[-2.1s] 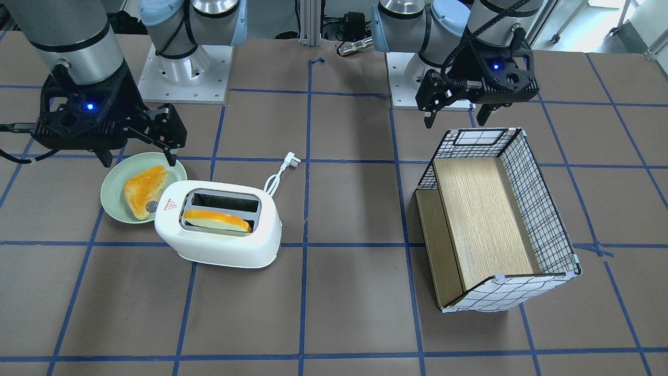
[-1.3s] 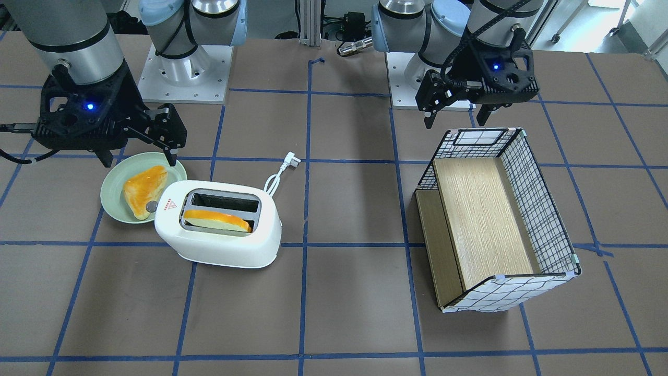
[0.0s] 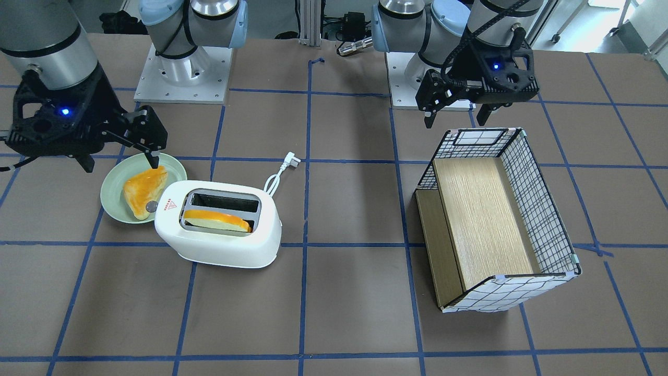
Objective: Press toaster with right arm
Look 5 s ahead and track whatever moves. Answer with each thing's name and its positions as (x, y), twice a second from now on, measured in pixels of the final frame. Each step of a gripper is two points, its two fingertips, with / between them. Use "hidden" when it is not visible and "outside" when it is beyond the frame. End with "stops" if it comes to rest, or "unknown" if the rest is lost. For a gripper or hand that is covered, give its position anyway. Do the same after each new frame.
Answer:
robot's right gripper: (143, 167)/(84, 172) (114, 173)/(73, 182) (109, 180)/(103, 182) (105, 185)/(105, 185) (118, 189)/(118, 189) (128, 194)/(128, 194) (136, 201)/(136, 202) (144, 198)/(144, 198) (150, 198)/(150, 198) (148, 203)/(148, 203) (155, 204)/(155, 204)

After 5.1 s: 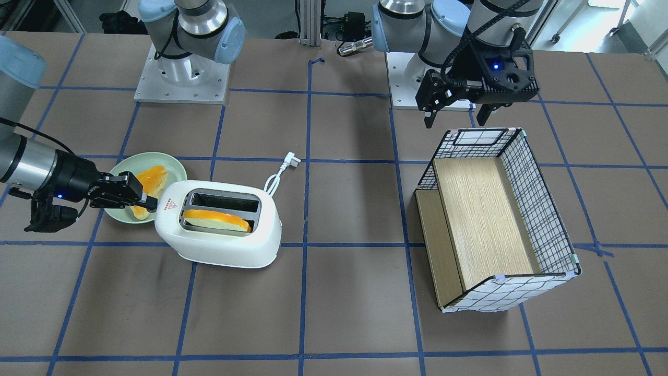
robot's right gripper: (155, 204)/(155, 204) (156, 205)/(156, 205) (155, 211)/(155, 212) (157, 213)/(157, 214) (158, 216)/(158, 216) (158, 220)/(158, 220) (150, 220)/(149, 220) (125, 209)/(125, 209) (85, 178)/(81, 178) (64, 158)/(51, 158) (97, 152)/(39, 147)

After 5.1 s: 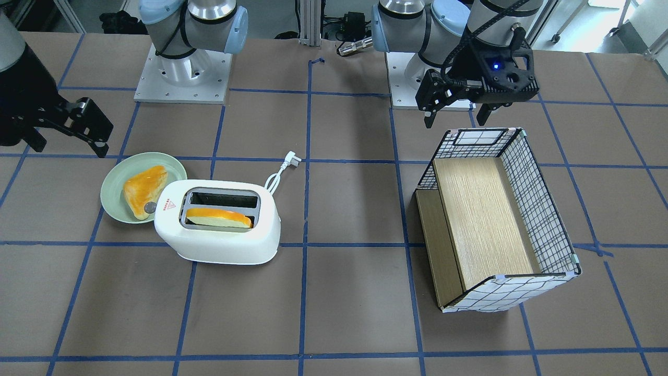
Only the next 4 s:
robot's right gripper: (101, 153)/(42, 147) (151, 165)/(92, 157) (176, 169)/(119, 168) (167, 168)/(109, 165) (170, 150)/(115, 147) (172, 145)/(117, 144) (170, 150)/(113, 150) (178, 150)/(123, 151) (174, 148)/(118, 148)

